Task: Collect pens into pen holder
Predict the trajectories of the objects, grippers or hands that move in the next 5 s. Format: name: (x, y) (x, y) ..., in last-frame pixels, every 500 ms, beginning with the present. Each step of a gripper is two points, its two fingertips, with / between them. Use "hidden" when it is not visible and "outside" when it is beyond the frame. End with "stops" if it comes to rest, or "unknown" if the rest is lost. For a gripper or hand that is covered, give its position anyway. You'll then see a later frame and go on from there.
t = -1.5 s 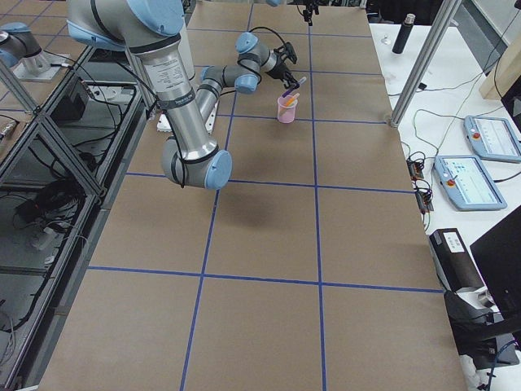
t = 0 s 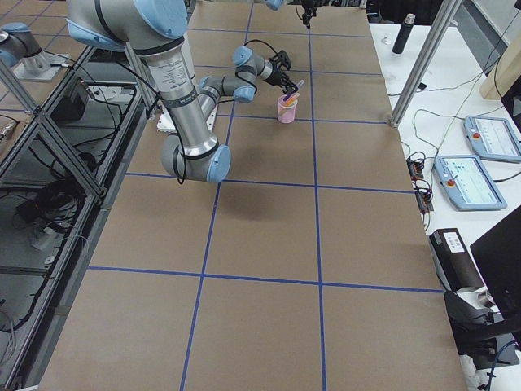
purple pen: (293, 91) (291, 95) (290, 100) (288, 107) hidden hidden hidden hidden (288, 107) stops
robot's left gripper: (315, 19)/(309, 30) (315, 20)/(309, 31) (315, 20)/(309, 31) (315, 18)/(309, 28) (313, 11)/(307, 21) (308, 1)/(304, 9) outside/(294, 3) outside/(291, 3) outside stops
robot's right gripper: (296, 88)/(297, 91) (293, 92)/(294, 94) (292, 84)/(295, 92) (299, 86)/(304, 100) (312, 130)/(314, 145) (306, 195)/(312, 217) (292, 239)/(295, 265) (280, 261)/(282, 290) (275, 259)/(275, 288) (277, 254)/(278, 283) (276, 254)/(276, 284)

